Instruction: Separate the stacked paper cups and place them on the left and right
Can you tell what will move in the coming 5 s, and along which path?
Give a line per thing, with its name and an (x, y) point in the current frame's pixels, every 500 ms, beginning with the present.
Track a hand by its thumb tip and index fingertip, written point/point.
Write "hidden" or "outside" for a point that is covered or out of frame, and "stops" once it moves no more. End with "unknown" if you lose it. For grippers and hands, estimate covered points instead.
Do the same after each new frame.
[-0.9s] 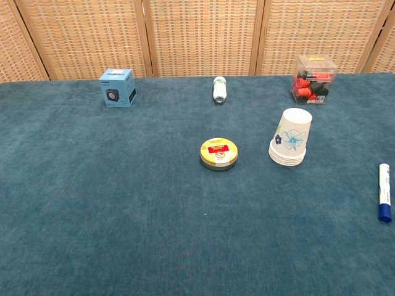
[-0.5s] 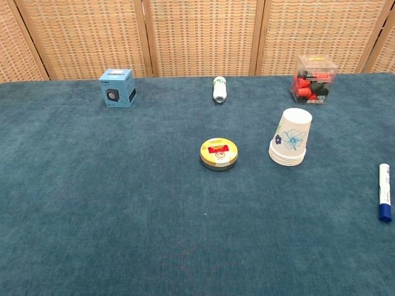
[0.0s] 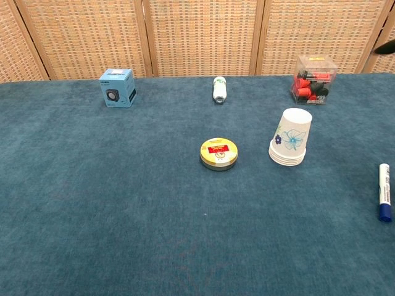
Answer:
single floral paper cup: (291, 134) (291, 134) (292, 134) (288, 128) (274, 102) (245, 71) (214, 67) (203, 67) (204, 68) (208, 68) (210, 66)
stack of floral paper cups: (290, 138) (290, 138) (290, 139) (286, 133) (271, 106) (239, 75) (208, 71) (197, 71) (197, 71) (200, 72) (201, 70)
left robot hand: outside outside outside outside outside outside (130, 76)/(139, 34) (157, 71)/(162, 39) (166, 67)/(171, 48) (170, 65)/(175, 51) (171, 62)/(175, 50)
right robot hand: (394, 89)/(375, 51) (340, 119)/(318, 81) (306, 135)/(287, 104) (296, 128)/(285, 104) (284, 99)/(280, 76) (259, 63)/(263, 47) (228, 56)/(237, 46) (218, 55)/(227, 46) (220, 56)/(230, 47) (224, 58)/(234, 48) (227, 56)/(237, 47)

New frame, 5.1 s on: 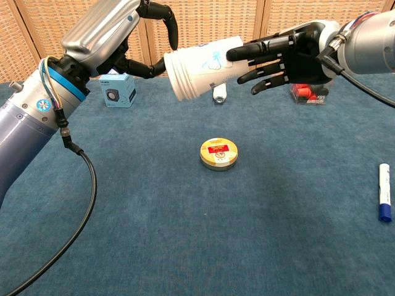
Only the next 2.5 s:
single floral paper cup: (210, 66) (233, 57) (280, 67) (320, 103) (338, 114) (346, 118)
stack of floral paper cups: (201, 69) (181, 68) (122, 66) (64, 95) (67, 124) (98, 138)
left robot hand: (171, 61)/(175, 49) (154, 54)/(160, 41) (103, 50)/(117, 34) (53, 79)/(70, 70) (41, 94)/(61, 66) (39, 90)/(68, 28)
right robot hand: (227, 55)/(237, 46) (247, 47)/(258, 37) (293, 61)/(299, 45) (330, 102)/(326, 77) (357, 111)/(343, 70) (380, 107)/(356, 42)

